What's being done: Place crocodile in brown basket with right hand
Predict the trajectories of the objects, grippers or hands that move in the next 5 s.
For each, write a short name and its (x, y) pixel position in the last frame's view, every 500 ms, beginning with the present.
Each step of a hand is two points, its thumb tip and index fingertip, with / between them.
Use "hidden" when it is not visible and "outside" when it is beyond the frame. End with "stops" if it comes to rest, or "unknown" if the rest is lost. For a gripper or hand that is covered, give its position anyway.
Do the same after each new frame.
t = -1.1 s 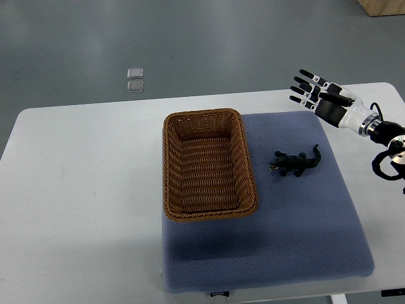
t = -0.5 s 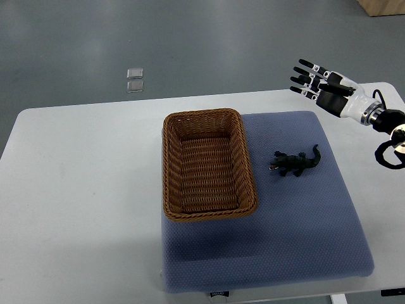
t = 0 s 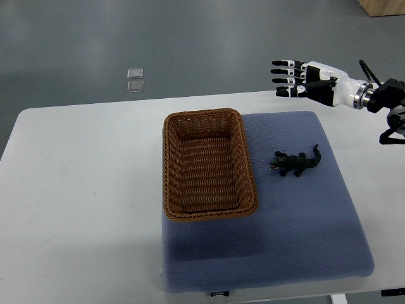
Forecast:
dark green toy crocodile: (296, 162) (296, 162) (296, 162) (296, 162) (296, 162) (296, 162) (296, 162) (295, 163) (294, 161) (294, 154) (293, 145)
white and black robot hand: (297, 91)/(273, 63) (283, 125)/(260, 90) (296, 159)/(250, 133) (303, 168)/(259, 146) (307, 171)/(264, 148) (310, 174)/(270, 151) (308, 174)/(274, 153) (308, 172)/(278, 156) (308, 165)/(281, 155) (308, 158)/(283, 148) (307, 149)/(283, 140)

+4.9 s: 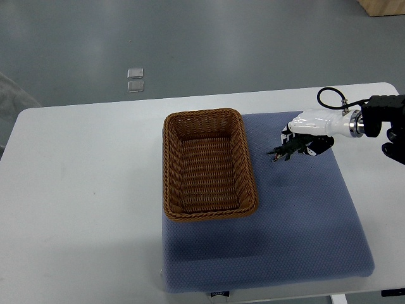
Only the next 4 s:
dark green toy crocodile: (293, 146) (292, 143) (293, 133) (257, 122) (196, 140) (194, 160) (216, 179) stops
white and black robot hand: (307, 150)/(283, 141) (306, 146)/(282, 137) (305, 137)/(282, 127) (271, 126)/(246, 116) (213, 139)/(185, 129) (218, 149)/(180, 127) (235, 124)/(207, 91) (266, 93)/(251, 66) (305, 79)/(289, 65)

